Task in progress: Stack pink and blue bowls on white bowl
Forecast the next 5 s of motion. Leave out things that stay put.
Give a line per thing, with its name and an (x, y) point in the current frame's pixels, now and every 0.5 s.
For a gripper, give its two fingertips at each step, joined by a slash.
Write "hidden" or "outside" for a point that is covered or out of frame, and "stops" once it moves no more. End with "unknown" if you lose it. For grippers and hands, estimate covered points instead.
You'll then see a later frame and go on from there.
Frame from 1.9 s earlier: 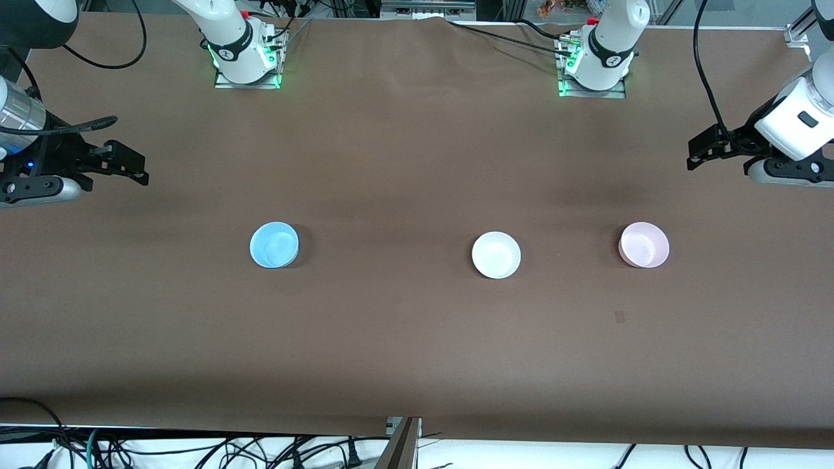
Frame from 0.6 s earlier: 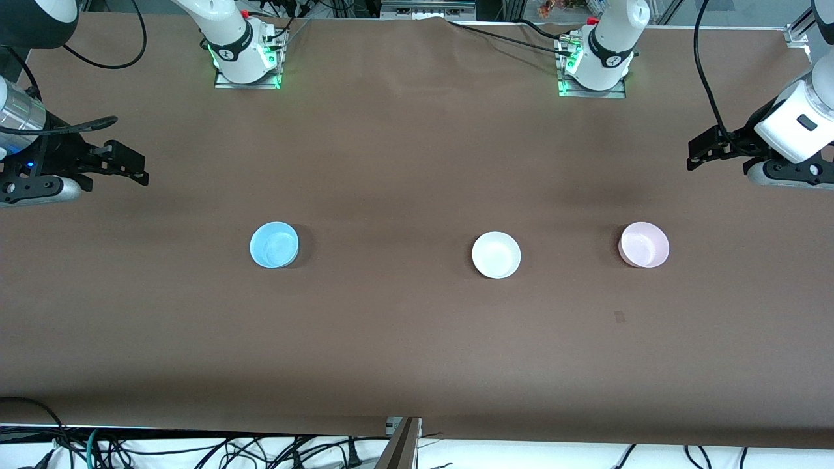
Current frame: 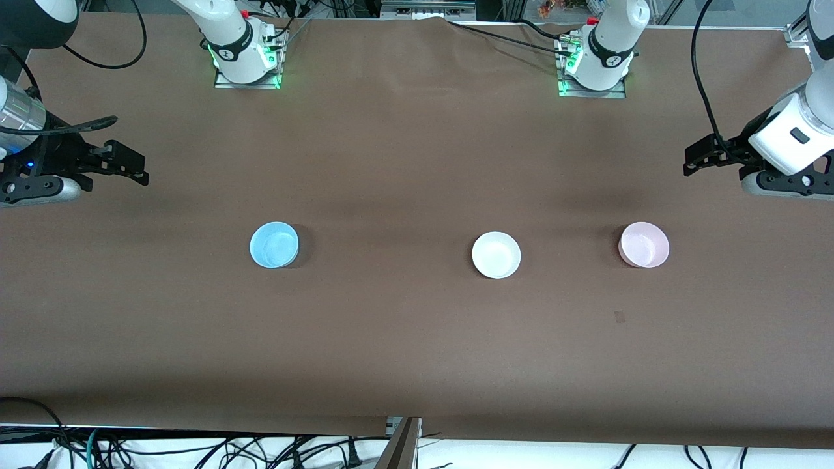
pink bowl: (644, 245) (644, 245) (644, 245) (644, 245) (643, 245) (644, 241) (643, 234) (608, 229) (538, 234) (498, 248) (493, 251)
robot's left gripper: (687, 171)/(738, 174) (691, 193)/(740, 195) (692, 230)/(732, 239) (671, 234)/(702, 251) (652, 242)/(679, 259) (659, 249)/(664, 253) (664, 251)/(665, 252) (638, 246)/(639, 246) (553, 237)/(554, 238) (519, 254)/(520, 255) (511, 253)/(512, 253)

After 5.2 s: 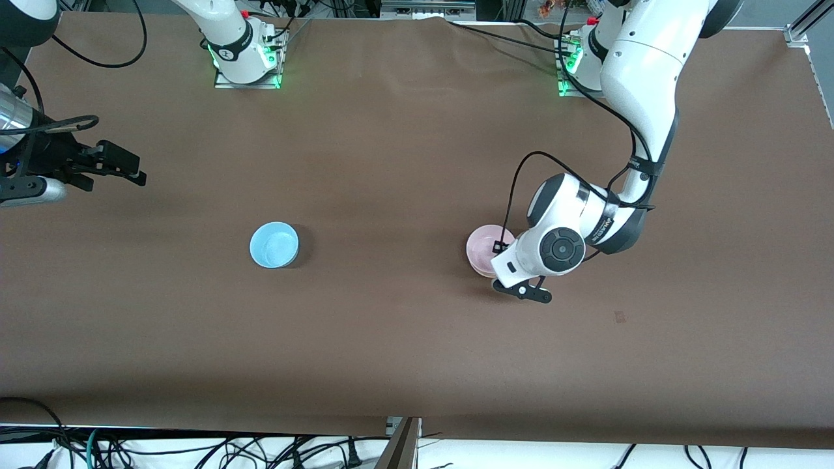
blue bowl: (274, 245) (274, 245) (274, 245) (274, 245) (274, 245) (274, 245) (274, 246) (286, 256) (321, 261) (402, 240) (472, 232)
robot's left gripper: (512, 253)/(513, 253) (510, 253)/(518, 256) (511, 259)/(538, 265) (574, 257)/(616, 263) (644, 206)/(694, 210) (698, 179)/(750, 182) (683, 202)/(734, 206) (683, 167)/(734, 170) stops
robot's right gripper: (94, 186)/(143, 181) (88, 186)/(135, 182) (125, 202)/(165, 197) (202, 240)/(238, 236) (226, 250)/(260, 246) (233, 259)/(265, 255) (243, 256)/(261, 256) (255, 257)/(256, 257) (300, 258)/(301, 258) (384, 227)/(385, 228) (452, 225)/(453, 225)

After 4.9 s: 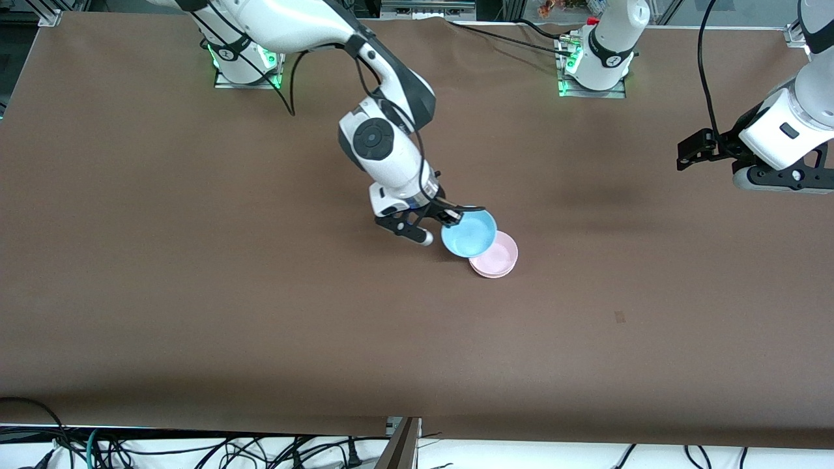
blue bowl: (469, 232) (487, 233) (491, 239) (489, 247) stops
robot's right gripper: (447, 224)/(448, 224) (468, 222)/(469, 222) (471, 232)/(472, 232) (469, 240)/(470, 240) (469, 240)/(469, 240) (470, 238)/(471, 238) (466, 235)/(480, 241) (447, 247)/(478, 259) (340, 234)/(379, 251) (223, 190)/(268, 200) (187, 185)/(232, 195)

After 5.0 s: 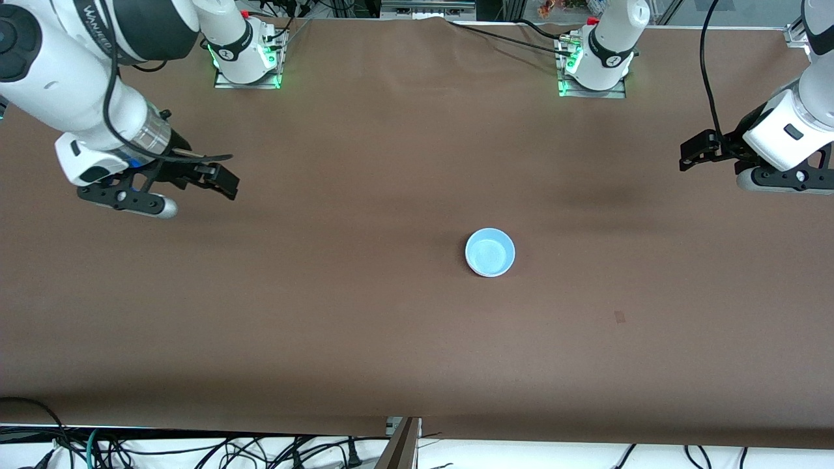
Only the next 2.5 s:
robot's right gripper: (185, 185)/(230, 195) (157, 183)/(203, 189) (142, 173)/(189, 176) (101, 167)/(150, 164) (89, 166)/(139, 162) (90, 166)/(139, 162)

